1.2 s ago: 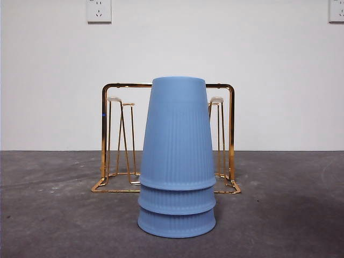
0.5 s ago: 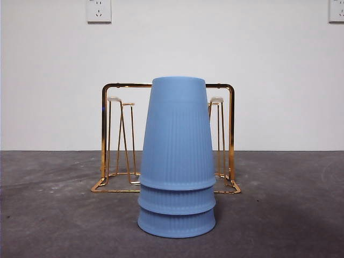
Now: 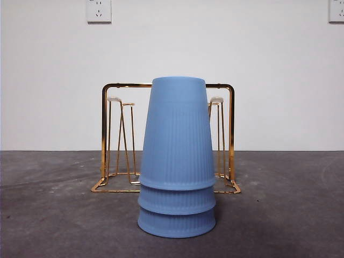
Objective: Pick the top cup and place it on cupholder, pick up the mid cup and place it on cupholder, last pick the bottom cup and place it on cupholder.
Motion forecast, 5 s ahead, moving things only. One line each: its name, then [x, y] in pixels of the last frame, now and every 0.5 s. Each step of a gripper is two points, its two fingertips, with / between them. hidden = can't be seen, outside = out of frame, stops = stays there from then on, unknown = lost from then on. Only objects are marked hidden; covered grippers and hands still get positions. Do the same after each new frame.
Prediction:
blue ribbed cup: [178, 134] [178, 134] [178, 134] [178, 134] [178, 134] [178, 134] [179, 134] [178, 112] [186, 56] [204, 41] [214, 85]
black gripper: outside outside outside outside [173, 12]/[207, 52] [153, 77]/[197, 99] [156, 88]/[197, 101] [157, 69]/[195, 79] [155, 37]/[195, 51] outside [197, 55]/[225, 58]

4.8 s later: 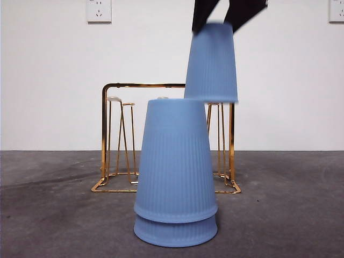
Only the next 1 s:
blue ribbed cup: [212, 63] [216, 112] [218, 131]
black gripper: [195, 33]/[225, 37] [198, 81]/[226, 84] [207, 54]/[237, 63]

